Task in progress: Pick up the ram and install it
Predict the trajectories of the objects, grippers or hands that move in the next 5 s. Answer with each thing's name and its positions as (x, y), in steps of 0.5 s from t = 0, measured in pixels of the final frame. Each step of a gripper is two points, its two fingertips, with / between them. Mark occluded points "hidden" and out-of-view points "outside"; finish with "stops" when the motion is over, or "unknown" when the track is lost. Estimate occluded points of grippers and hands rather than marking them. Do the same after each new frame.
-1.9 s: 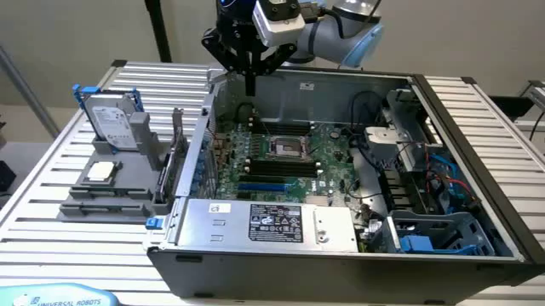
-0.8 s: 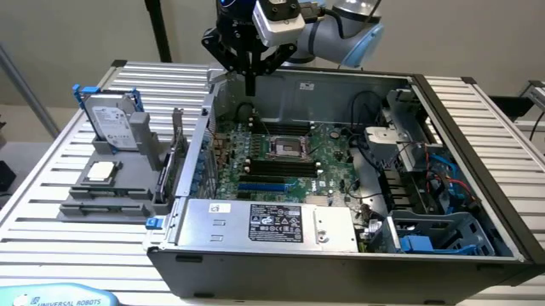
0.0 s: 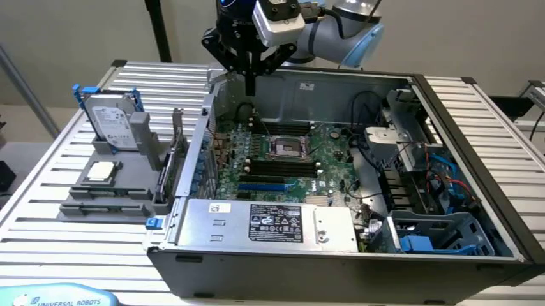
gripper: (251, 92)/(251, 92) (242, 93)/(242, 93) (227, 95)/(227, 95) (212, 97)/(211, 97) (197, 99)/(196, 99) (181, 101)/(181, 101) (166, 103)/(165, 103) (150, 106)/(150, 106) (135, 110)/(135, 110) (120, 114)/(120, 114) (105, 118)/(105, 118)

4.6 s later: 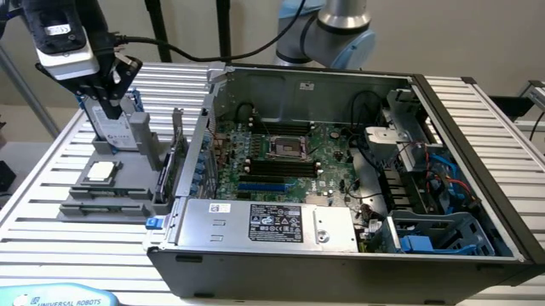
gripper: (117, 115)/(117, 115) (102, 119)/(102, 119) (87, 123)/(87, 123) (78, 126)/(78, 126) (77, 127)/(77, 127) (77, 127)/(77, 127) (77, 127)/(77, 127) (77, 127)/(77, 127) (78, 129)/(77, 129) stops

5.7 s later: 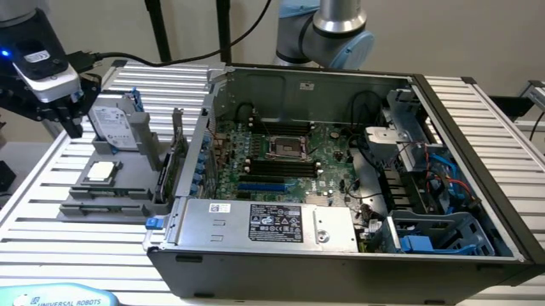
gripper: (77, 134)/(77, 134) (78, 136)/(77, 136) (78, 138)/(78, 138) (79, 140)/(79, 140) (80, 142)/(79, 142) (80, 144)/(80, 144) (81, 146)/(81, 146) (81, 148)/(81, 148) (82, 150)/(82, 150) stops

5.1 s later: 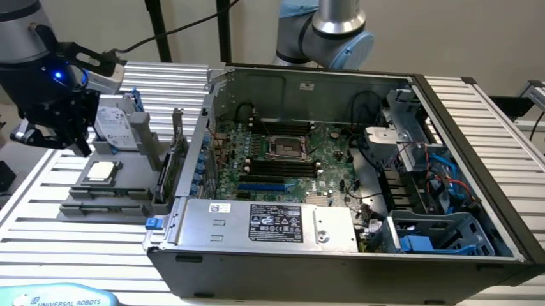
gripper: (84, 153)/(83, 154) (85, 155)/(84, 155) (86, 157)/(86, 157) (87, 160)/(87, 161) (88, 165)/(88, 165) (90, 166)/(90, 166) (92, 167)/(92, 168) (93, 172)/(93, 172) (94, 181)/(94, 181) (95, 186)/(94, 187) (98, 184)/(92, 197)

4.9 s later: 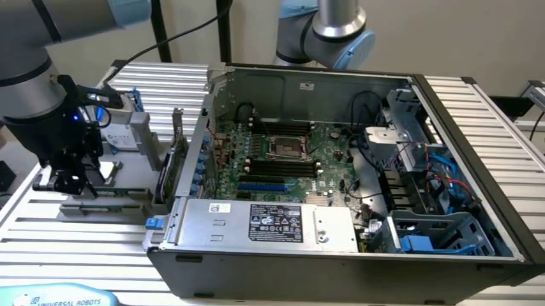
gripper: (97, 185)/(92, 195) (101, 185)/(92, 201) (103, 188)/(95, 204) (105, 191)/(97, 207) (106, 195)/(99, 211) (108, 198)/(100, 214) stops

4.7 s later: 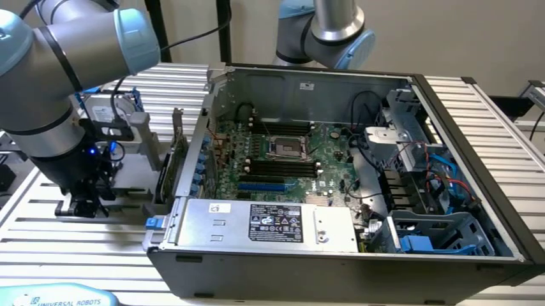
green RAM stick: (104, 209) (104, 209) (104, 209) (104, 209) (104, 209) (104, 209) (104, 209) (104, 209) (103, 207) (99, 202) (97, 200)
gripper: (109, 201)/(102, 217) (109, 201)/(103, 216) (108, 203)/(104, 215) (108, 206)/(105, 213) (107, 207)/(105, 211) (106, 208)/(106, 210) (107, 208)/(106, 210) (107, 208)/(106, 210) (105, 207)/(105, 208) (102, 202)/(101, 204) (97, 195)/(96, 197)

